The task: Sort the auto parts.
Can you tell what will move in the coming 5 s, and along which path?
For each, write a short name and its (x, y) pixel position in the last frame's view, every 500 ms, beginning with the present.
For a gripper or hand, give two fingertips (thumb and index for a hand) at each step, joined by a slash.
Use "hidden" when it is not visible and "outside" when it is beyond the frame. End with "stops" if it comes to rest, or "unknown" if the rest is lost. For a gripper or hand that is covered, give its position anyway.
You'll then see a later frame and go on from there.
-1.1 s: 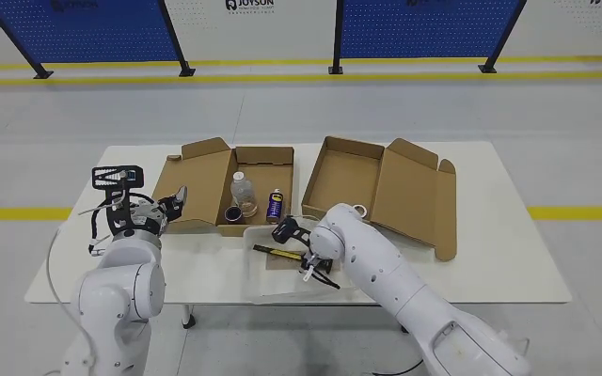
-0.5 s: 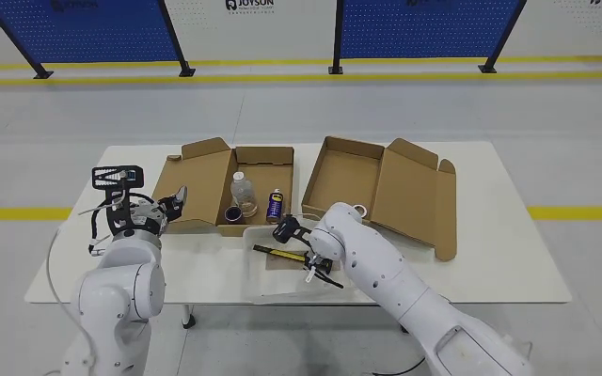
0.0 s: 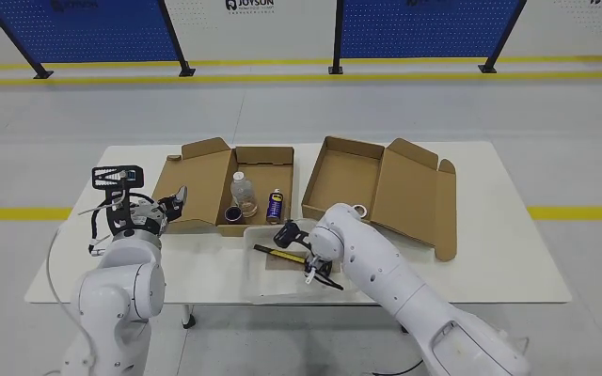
yellow and black hammer: (293, 258) (293, 260) (293, 260) (292, 259) (292, 247) (292, 236) (293, 224) (295, 209) (287, 198) (319, 171) (362, 150)
robot's right gripper: (306, 274)/(324, 254) (303, 272)/(323, 250) (305, 271)/(322, 250) (309, 270)/(317, 260) (305, 265)/(313, 256) (304, 261)/(313, 252) (304, 239)/(314, 233) (304, 229)/(314, 225) (287, 222)/(293, 220) (300, 196)/(308, 197) (364, 160)/(371, 167)

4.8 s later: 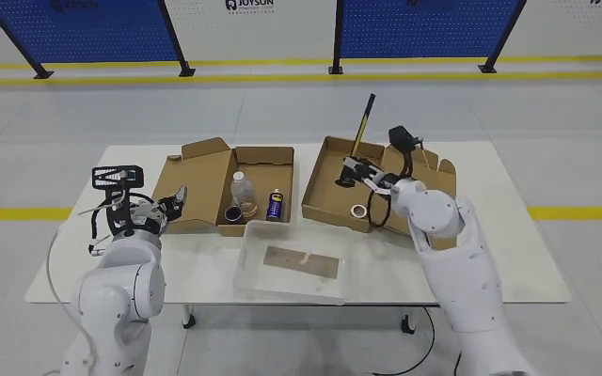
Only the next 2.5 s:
yellow and black hammer: (357, 144) (370, 159) (357, 164) (348, 188) stops
human hand: outside (576, 275)/(584, 287) (561, 290)/(573, 300) (566, 293)/(578, 303) outside outside
robot's right gripper: (348, 162)/(356, 167) (364, 171)/(372, 178) (353, 178)/(362, 183) (335, 174)/(367, 189) (335, 145)/(369, 164) (384, 154)/(415, 175)

